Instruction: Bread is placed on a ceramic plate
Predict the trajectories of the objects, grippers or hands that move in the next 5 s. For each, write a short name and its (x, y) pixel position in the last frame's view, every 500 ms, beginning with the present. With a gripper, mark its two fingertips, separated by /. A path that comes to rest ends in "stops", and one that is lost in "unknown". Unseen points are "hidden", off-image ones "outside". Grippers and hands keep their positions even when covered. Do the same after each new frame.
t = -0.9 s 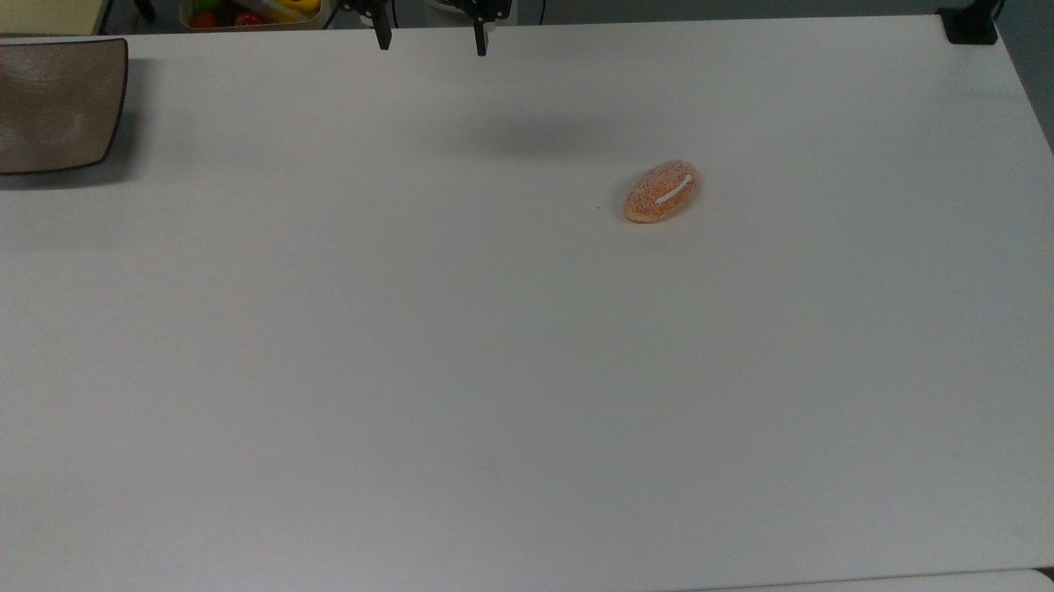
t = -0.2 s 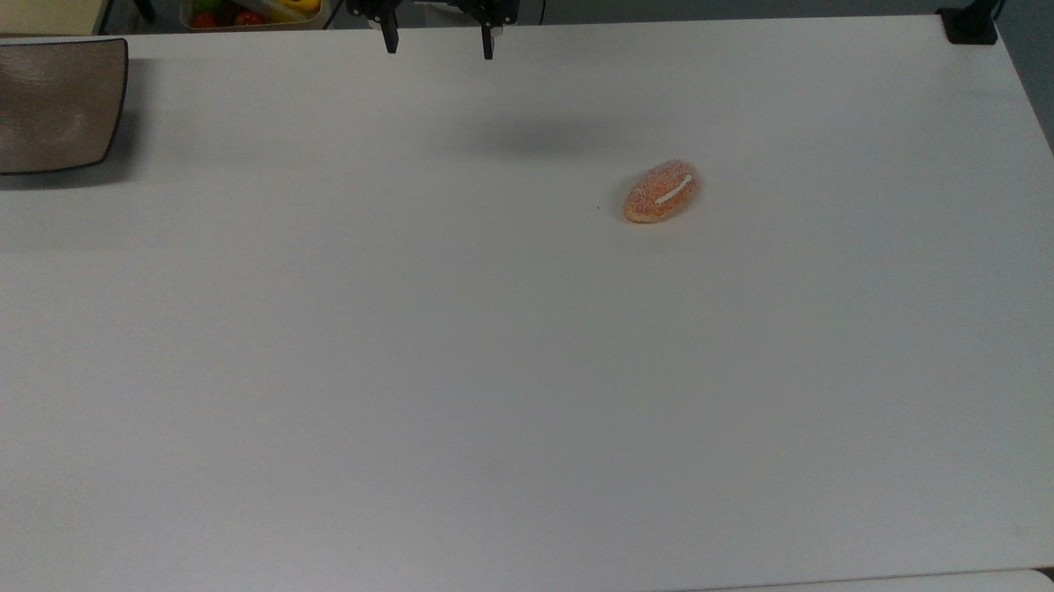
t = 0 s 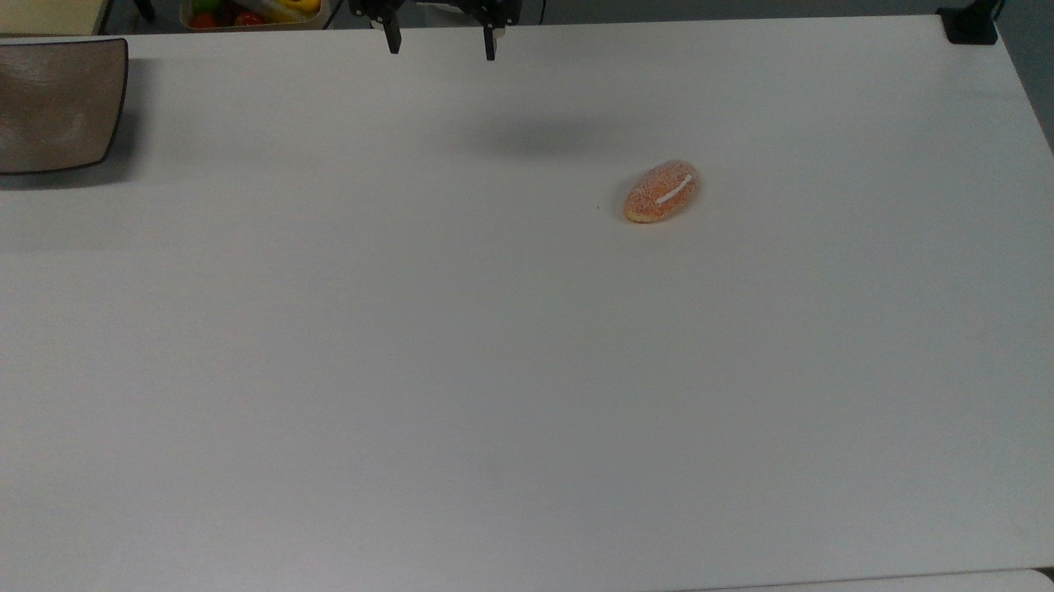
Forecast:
sesame bread roll: (662, 192) (662, 192) (662, 192) (662, 192) (662, 192) (662, 192) (661, 194) (648, 190) (571, 180) (414, 170) (258, 139)
gripper: (401, 52)/(488, 59) (468, 70)/(544, 93) (562, 99)/(629, 130) (605, 136)/(665, 171) (619, 157)/(677, 191) (624, 190)/(680, 223) (638, 207)/(666, 224) (639, 208)/(661, 221) (559, 198)/(581, 212) (399, 180)/(423, 195) (237, 149)/(262, 163)

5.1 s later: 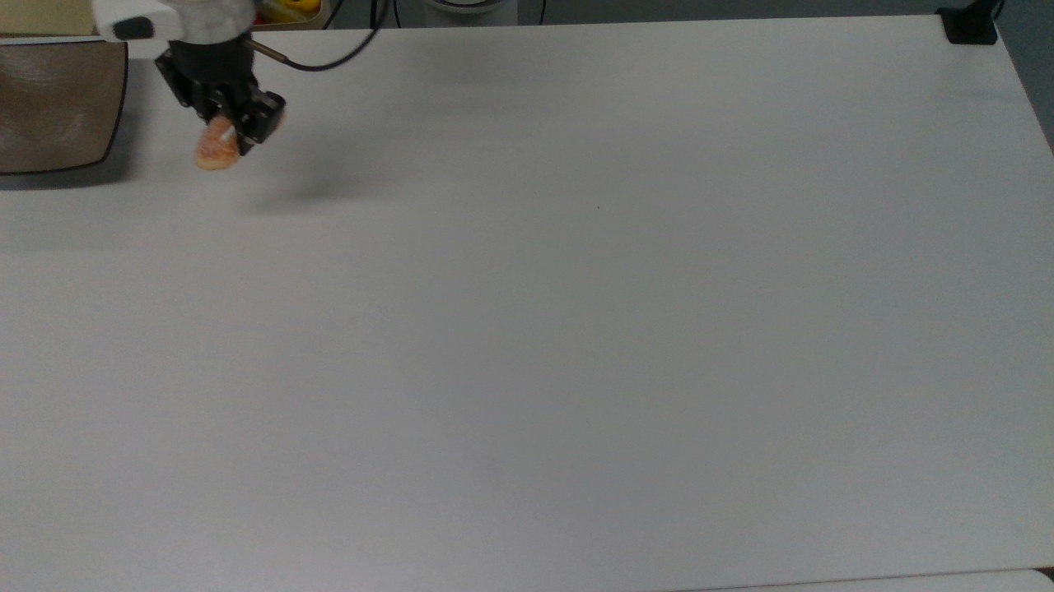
sesame bread roll: (239, 135) (102, 61) (54, 13) (63, 17) (50, 96) (56, 110) stops
gripper: (216, 142)/(241, 155) (82, 72)/(107, 81) (36, 25)/(64, 32) (45, 33)/(79, 42) (29, 24)/(91, 41) (32, 31)/(93, 47) (49, 31)/(108, 41) (110, 9)/(179, 16) outside (374, 23)/(462, 26) (412, 51)/(499, 53)

